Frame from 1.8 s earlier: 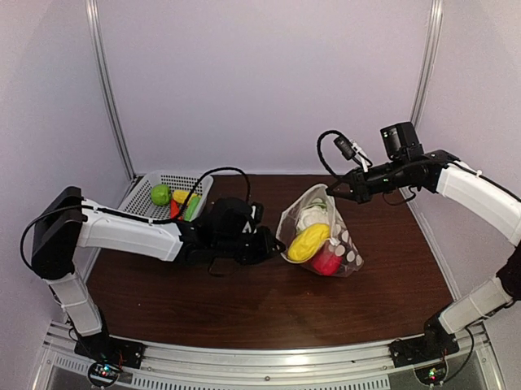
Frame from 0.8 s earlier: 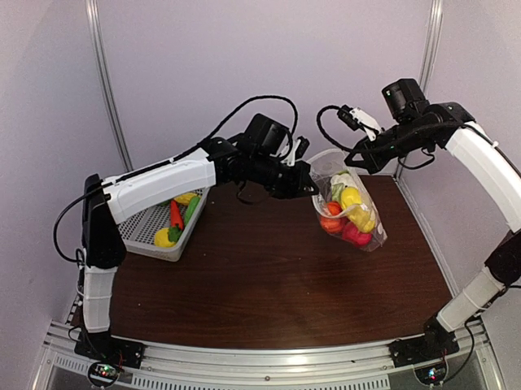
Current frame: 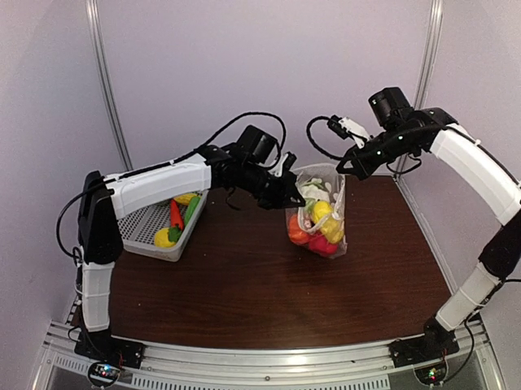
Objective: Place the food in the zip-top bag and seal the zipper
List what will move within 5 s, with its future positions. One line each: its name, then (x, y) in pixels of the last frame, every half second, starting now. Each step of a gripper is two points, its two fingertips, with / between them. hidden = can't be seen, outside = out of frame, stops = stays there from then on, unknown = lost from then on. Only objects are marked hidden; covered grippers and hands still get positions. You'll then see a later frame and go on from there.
clear zip-top bag: (317, 211) (324, 213) (331, 214) (321, 220) (316, 223) (315, 224) (315, 226) (315, 228) stops
robot's left gripper: (304, 205)/(304, 205) (305, 200)/(305, 200) (259, 172)/(278, 169) (159, 185)/(183, 185) (164, 207)/(182, 206) (157, 188)/(181, 185) (153, 192)/(173, 190) (157, 191)/(168, 190) (165, 173)/(184, 170) (184, 194)/(198, 188) (186, 200)/(200, 189)
robot's right gripper: (339, 170)/(339, 170) (336, 184)/(336, 184) (336, 170)/(336, 170) (334, 175)/(334, 175) (331, 180)/(331, 180) (329, 181)/(329, 181) (329, 184)/(329, 184) (328, 188)/(328, 188) (328, 188)/(328, 188) (327, 189)/(327, 189) (325, 192)/(325, 192)

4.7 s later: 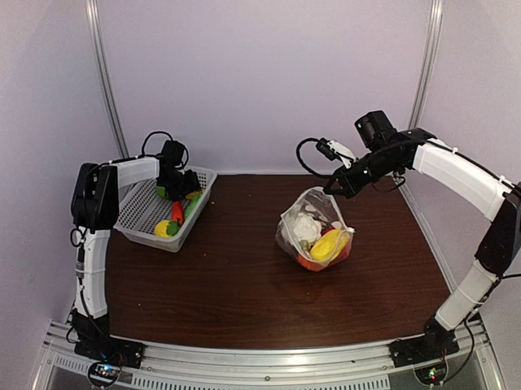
yellow corn cob: (190, 193) (190, 191) (186, 164) (272, 184) (311, 199) (316, 210) (312, 219) (319, 220) (318, 224) stops
robot's left gripper: (185, 197)/(201, 189) (189, 197)/(197, 188) (186, 174)/(195, 167) (279, 182)/(289, 182) (309, 217)/(321, 219) (312, 217)/(337, 220) (302, 189)/(330, 193) (188, 171)/(217, 171) (145, 225)/(173, 228) (157, 229)/(178, 229) (147, 179)/(173, 177)
robot's right gripper: (326, 191)/(326, 191) (325, 192)/(325, 192) (325, 194)/(325, 194) (325, 189)/(325, 189) (323, 183)/(323, 183) (322, 182)/(322, 182) (323, 179)/(323, 179) (323, 180)/(323, 180) stops

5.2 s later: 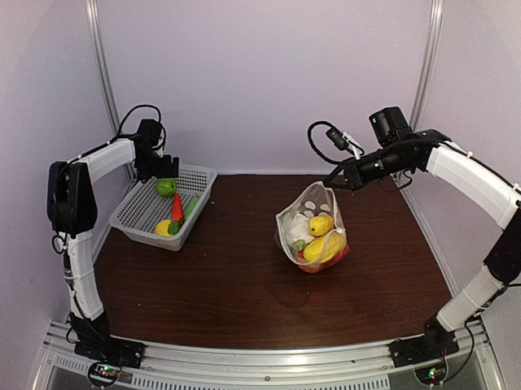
clear zip-top bag: (313, 230) (313, 230) (313, 230) (313, 230) (314, 229) (318, 228) (321, 229) (317, 232) (321, 238) stops
green apple: (166, 187) (168, 187) (173, 179) (216, 167) (305, 202) (318, 214) (317, 202) (312, 204) (315, 222) (314, 229) (314, 230)
yellow corn cob: (322, 225) (321, 226) (321, 227) (321, 226) (322, 226) (325, 227) (327, 225) (327, 229) (332, 234) stops
robot's left gripper: (152, 177)/(177, 175) (158, 184)/(182, 182) (163, 189)/(180, 186) (205, 133)/(225, 131) (305, 199)/(322, 205) (307, 207)/(326, 215) (308, 194)/(331, 193) (302, 194)/(332, 198) (286, 170)/(316, 179) (278, 239)/(300, 250) (288, 241)/(307, 249)
robot's right gripper: (325, 184)/(325, 184) (325, 184)/(325, 184) (323, 187)/(323, 187) (323, 185)/(323, 185) (324, 185)/(324, 185) (325, 185)/(325, 185) (327, 184)/(327, 184) (330, 183)/(330, 183) (328, 191)/(328, 191) stops

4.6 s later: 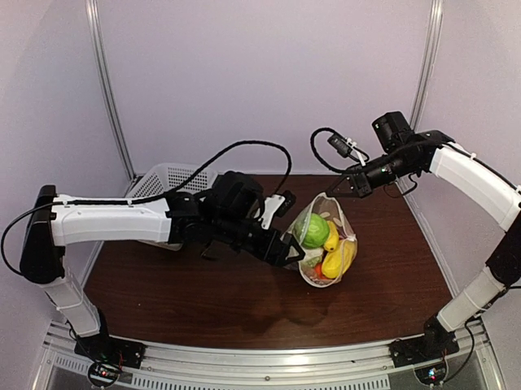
clear zip-top bag: (321, 242) (320, 241) (317, 240) (307, 242) (299, 242) (289, 244) (272, 251) (264, 258) (264, 254) (264, 249) (264, 248)
green apple: (313, 231) (314, 229) (313, 228) (308, 225) (303, 222) (290, 225) (272, 235) (265, 246) (264, 242) (268, 234) (266, 233)
yellow corn cob: (331, 236) (333, 238) (332, 239) (326, 241) (320, 241) (308, 243) (292, 250) (287, 261) (286, 256) (286, 252) (285, 251)
robot's left gripper: (281, 245)/(303, 255) (298, 241)/(308, 244) (291, 225)/(292, 225) (288, 230)/(288, 230) (284, 231)/(284, 231) (265, 223)/(266, 223) (246, 220)/(257, 220) (249, 221)/(249, 221) (252, 210)/(253, 210) stops
robot's right gripper: (327, 194)/(327, 194) (327, 195)/(327, 195) (363, 211)/(364, 203) (365, 249)/(365, 233) (343, 253)/(343, 243) (347, 233)/(347, 233) (356, 215)/(356, 215) (341, 282)/(336, 261) (304, 270)/(302, 248) (293, 262)/(294, 246) (291, 255)/(291, 247)

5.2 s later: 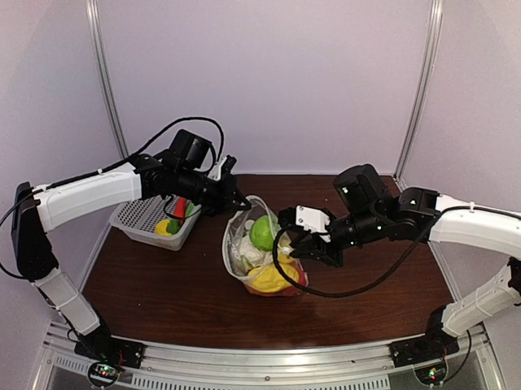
clear zip-top bag: (264, 248) (261, 246) (271, 256) (287, 270) (292, 272) (289, 257) (288, 255) (288, 255) (289, 249) stops
green apple: (265, 233) (261, 231) (258, 238) (259, 260) (256, 265) (251, 251) (249, 247) (251, 247) (254, 239) (257, 227) (259, 227)
yellow corn cob: (284, 251) (281, 247) (286, 247) (282, 250) (277, 248) (269, 239) (266, 239) (266, 238) (271, 228) (278, 216) (272, 219)
robot's left gripper: (250, 207)/(250, 207) (248, 208)/(251, 207) (241, 166)/(256, 177) (292, 213)/(300, 228) (284, 212)/(296, 231) (241, 204)/(259, 212) (234, 217)/(252, 215) (244, 236)/(257, 230) (260, 231)/(261, 231) (278, 195)/(279, 195) (307, 232)/(307, 232)
robot's right gripper: (290, 256)/(291, 248) (289, 249)/(289, 249) (299, 226)/(299, 226) (303, 218)/(303, 218) (307, 237)/(307, 219) (285, 219)/(289, 207) (291, 210)/(295, 203) (287, 214)/(292, 207) (288, 216)/(293, 210) (304, 198)/(309, 193) (313, 205)/(315, 199)

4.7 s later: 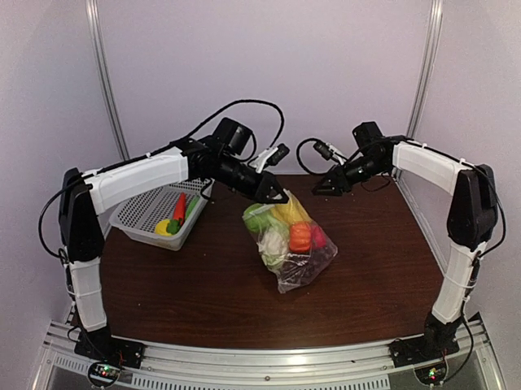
clear zip-top bag: (290, 241) (289, 249) (284, 251) (276, 252) (273, 252) (269, 257) (263, 247) (259, 244) stops
green apple: (259, 219) (259, 233) (255, 235) (247, 232) (243, 230) (238, 238) (227, 242) (216, 209) (225, 191) hidden (227, 188)
yellow corn cob: (280, 214) (266, 222) hidden hidden hidden (256, 223) hidden (238, 223) stops
robot's left gripper: (288, 202)/(288, 202) (303, 223)/(303, 223) (295, 197)/(295, 197) (283, 212)/(283, 212) (282, 208)/(282, 208) (277, 212)/(277, 212) (258, 199)/(264, 230) (208, 175)/(233, 186) (218, 184)/(237, 185) (232, 193)/(249, 193) (223, 218)/(239, 218)
robot's right gripper: (313, 193)/(317, 188) (312, 206)/(312, 200) (316, 204)/(314, 195) (303, 208)/(303, 202) (278, 212)/(273, 206) (275, 217)/(275, 217) (296, 206)/(296, 206) (304, 205)/(304, 205) (302, 201)/(302, 200) (300, 201)/(302, 199) (301, 205)/(302, 202)

